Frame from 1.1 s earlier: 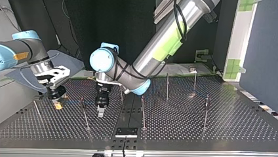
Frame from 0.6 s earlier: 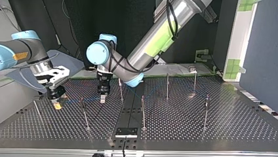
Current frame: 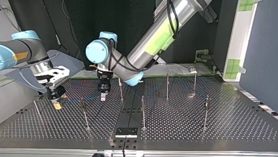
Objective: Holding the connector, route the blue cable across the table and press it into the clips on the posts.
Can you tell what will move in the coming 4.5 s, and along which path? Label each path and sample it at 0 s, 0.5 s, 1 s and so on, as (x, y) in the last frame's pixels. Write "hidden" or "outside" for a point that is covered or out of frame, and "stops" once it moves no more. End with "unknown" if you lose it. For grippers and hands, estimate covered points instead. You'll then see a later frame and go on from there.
robot's left gripper: (103, 97) (98, 97) (94, 91) (101, 88) (109, 72) (120, 61) (122, 55) (128, 49) (133, 44) (133, 44)

